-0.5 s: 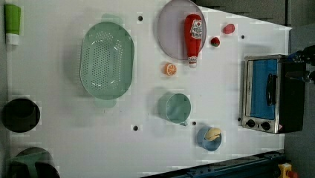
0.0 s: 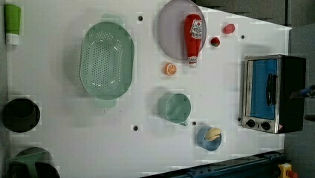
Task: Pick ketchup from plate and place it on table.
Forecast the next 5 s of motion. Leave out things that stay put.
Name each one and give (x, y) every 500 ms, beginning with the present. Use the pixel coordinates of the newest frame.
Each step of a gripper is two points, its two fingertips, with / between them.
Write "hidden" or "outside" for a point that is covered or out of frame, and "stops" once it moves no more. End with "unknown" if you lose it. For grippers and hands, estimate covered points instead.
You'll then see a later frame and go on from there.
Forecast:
red plush ketchup bottle: (193, 37) (193, 37) (193, 37) (193, 37) (193, 37) (193, 37) (193, 37) (194, 36) (199, 34) (233, 39) (269, 52)
black robot gripper: (290, 96)/(305, 117) (260, 83)/(275, 101) (229, 70)/(245, 85) (208, 56)/(224, 65) (198, 47)/(214, 53) (188, 37)/(204, 42) (184, 35)/(198, 38) (183, 34)/(194, 36) (188, 33)/(199, 34) (221, 37)/(234, 40) (255, 49)/(269, 50)

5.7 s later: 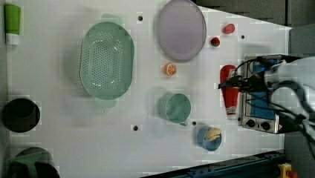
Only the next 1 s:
red plush ketchup bottle: (230, 89) (205, 105) (205, 105)
black robot gripper: (219, 87)/(231, 89) (202, 96)/(215, 101) (207, 94)/(222, 101)

